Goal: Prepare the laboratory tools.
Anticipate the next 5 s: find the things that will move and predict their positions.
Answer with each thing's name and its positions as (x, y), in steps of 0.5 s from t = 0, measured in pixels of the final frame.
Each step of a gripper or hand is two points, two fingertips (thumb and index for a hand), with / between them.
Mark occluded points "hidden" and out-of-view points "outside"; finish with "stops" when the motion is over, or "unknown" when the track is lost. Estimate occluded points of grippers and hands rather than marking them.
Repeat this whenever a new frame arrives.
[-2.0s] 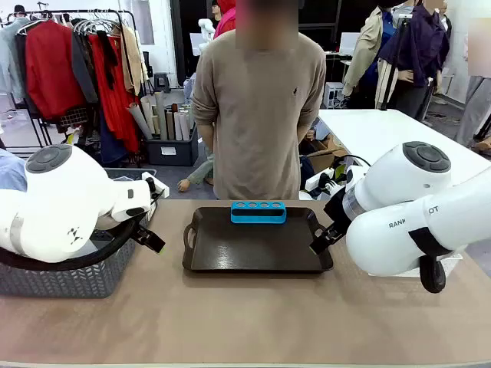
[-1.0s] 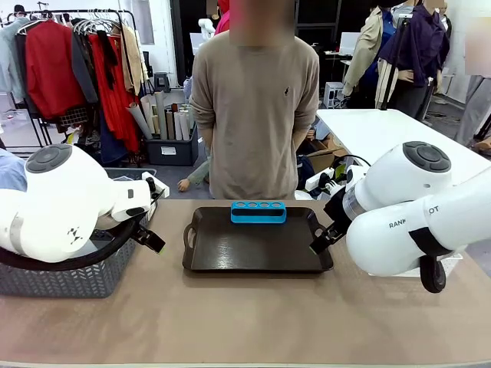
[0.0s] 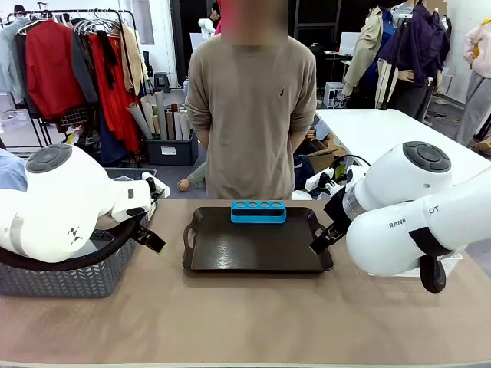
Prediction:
left gripper: (162, 252)/(159, 248) (182, 251)/(180, 247) (190, 223)/(188, 219) (189, 208)/(188, 204) (186, 196)/(185, 192) (168, 164)/(169, 160) (147, 126)/(148, 122) (132, 100)/(134, 97) (128, 94)/(130, 90) stops
right gripper: (312, 252)/(315, 248) (288, 267)/(285, 262) (283, 228)/(280, 224) (284, 209)/(282, 205) (287, 195)/(285, 191) (310, 152)/(307, 148) (337, 101)/(335, 98) (364, 73)/(362, 70) (387, 78)/(385, 75) (391, 82)/(389, 78) (391, 81)/(388, 77)
hand on the right: outside outside outside outside outside outside outside (310, 202)/(314, 212) (309, 203)/(314, 213) (312, 199)/(318, 208) (325, 178)/(332, 184)

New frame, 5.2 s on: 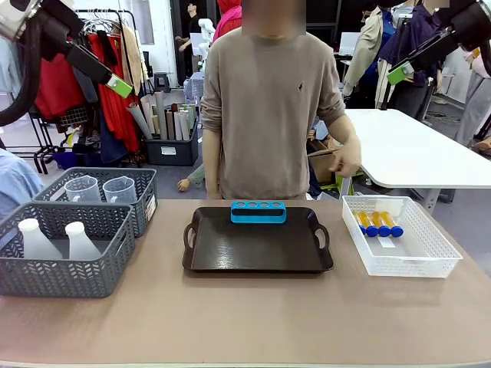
yellow test tube with blue cap: (391, 224) (391, 224) (396, 221) (362, 172) (316, 116) (271, 52) (262, 8) hidden (269, 61) (275, 130) (279, 183)
left gripper: (128, 94)/(130, 90) (128, 94)/(130, 90) (128, 94)/(130, 90) (128, 94)/(130, 91) (104, 121)/(101, 119) (81, 148)/(72, 147) (81, 150)/(73, 147) (86, 172)/(82, 168) (83, 189)/(62, 186) (82, 197)/(50, 194) (81, 201)/(55, 199)
hand on the right: (330, 169)/(338, 175) (390, 221)/(402, 229) (394, 225)/(406, 232) (364, 164)/(374, 170) (317, 107)/(323, 102) (271, 43)/(273, 25) outside outside (270, 50)/(275, 41) (279, 122)/(281, 113) (289, 173)/(290, 167)

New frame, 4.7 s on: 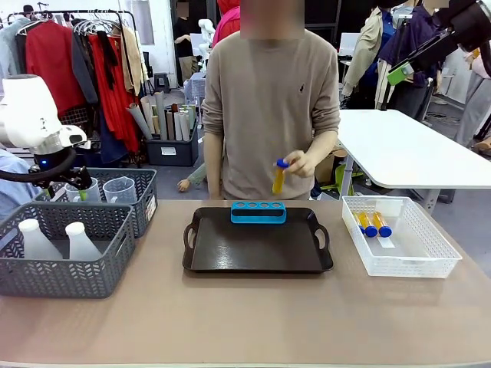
clear plastic measuring cup: (84, 196) (84, 196) (84, 196) (84, 184) (84, 154) (84, 124) (83, 94) (86, 82) (104, 86) (142, 96) (180, 105)
yellow test tube with blue cap: (279, 176) (278, 187) (277, 198) (277, 204) stops
yellow test tube with blue cap: (381, 224) (381, 224) (381, 224) (381, 224) (381, 224) (381, 224) (373, 196) (328, 125) (288, 68) hidden hidden
left gripper: (84, 199)/(53, 196) (79, 202)/(56, 200) (73, 205)/(59, 204) (69, 194)/(61, 193) (66, 161)/(60, 159) (63, 128)/(59, 126) (58, 95)/(54, 92) (59, 82)/(55, 79) (76, 86)/(73, 83) (112, 94)/(111, 90) (148, 101)/(150, 97)
hand on the left: (220, 205)/(216, 214) (225, 206)/(220, 214) (229, 206)/(224, 214) (231, 206)/(226, 215) (228, 206)/(223, 214) (225, 206)/(220, 214) stops
hand on the right: (285, 169)/(285, 160) (291, 175)/(294, 171) (297, 180)/(304, 182) (312, 189)/(322, 195) (342, 205)/(353, 212) (371, 221)/(384, 228) (370, 194)/(383, 194) (326, 119)/(336, 111) (285, 59)/(294, 46) outside outside

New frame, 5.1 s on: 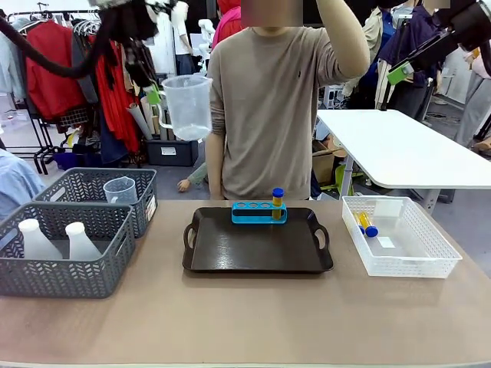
clear plastic measuring cup: (188, 107) (195, 122) (202, 137) (211, 149) (231, 156) (263, 181) (278, 208) (284, 219) (286, 223) (288, 228) (289, 232)
yellow test tube with blue cap: hidden hidden hidden (263, 192) (265, 204) stops
yellow test tube with blue cap: (367, 224) (367, 224) (367, 224) (367, 224) (367, 224) (367, 224) (367, 224) (367, 224) (367, 224) (368, 222) (356, 194)
left gripper: (155, 103)/(157, 99) (163, 117)/(165, 113) (170, 131)/(174, 127) (180, 143)/(184, 139) (200, 151)/(204, 147) (235, 175)/(239, 172) (252, 201)/(256, 198) (260, 211)/(264, 208) (261, 216)/(266, 213) (262, 221)/(268, 218) (261, 223)/(268, 218)
hand on the left: (222, 205)/(218, 214) (223, 205)/(218, 214) (223, 205)/(218, 214) (224, 205)/(219, 214) (227, 206)/(222, 214) (230, 206)/(225, 215) (232, 206)/(227, 215) (233, 206)/(228, 215) (229, 206)/(224, 214) (225, 205)/(220, 214) (223, 205)/(219, 214)
hand on the right: outside outside outside (266, 183)/(259, 178) (273, 188)/(270, 188) (294, 174)/(304, 178) (318, 194)/(326, 201) (323, 198)/(330, 202) (338, 186)/(346, 197) (366, 220)/(380, 227) (352, 194)/(365, 199)

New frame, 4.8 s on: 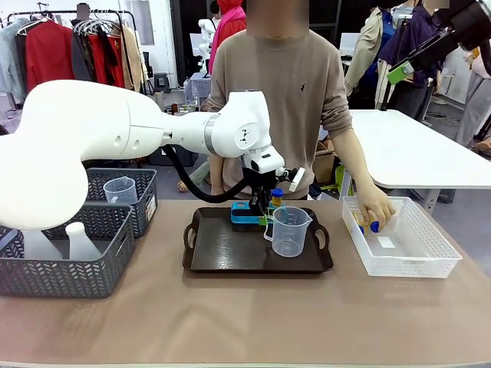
yellow test tube with blue cap: (371, 220) (333, 155) (296, 90) (268, 27) hidden hidden hidden (264, 86) (257, 142) (253, 191) (253, 203)
left gripper: (262, 225)/(269, 220) (259, 219)/(265, 214) (256, 214)/(261, 209) (254, 212)/(259, 206) (253, 210)/(258, 205) (226, 171)/(234, 167) (188, 155)/(192, 149) (150, 147)/(146, 140) (139, 144)/(129, 136) (130, 143)/(110, 129) (90, 144)/(54, 128)
hand on the right: (367, 222)/(381, 228) (330, 153)/(341, 154) (294, 85)/(301, 80) (268, 18)/(273, 12) outside outside outside (265, 76)/(266, 61) (259, 132)/(254, 124) (256, 181)/(248, 178) (257, 193)/(249, 192)

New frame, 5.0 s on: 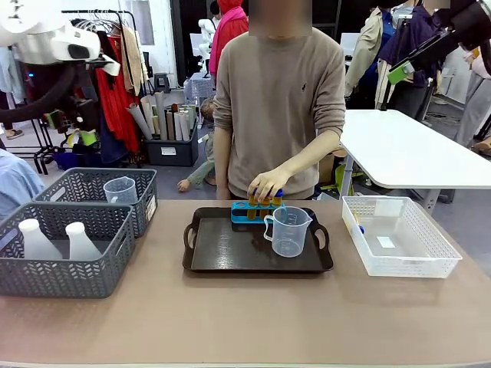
yellow test tube with blue cap: (357, 223) (357, 223) (357, 223) (357, 223) (357, 223) (353, 199) (348, 176) (320, 120) (275, 43) hidden hidden
left gripper: (90, 144)/(54, 128) (38, 182)/(0, 169) (39, 192)/(0, 181) (39, 202)/(0, 194) (40, 212)/(0, 207) (42, 218)/(2, 216) (45, 225)/(4, 226) (44, 230)/(9, 232) (40, 234)/(15, 235) stops
hand on the right: (257, 193)/(249, 192) (286, 166)/(295, 173) (309, 182)/(318, 190) (332, 198)/(340, 207) (354, 214)/(362, 225) (349, 191)/(359, 198) (344, 169)/(356, 172) (316, 112)/(327, 113) (274, 34)/(281, 32) outside outside

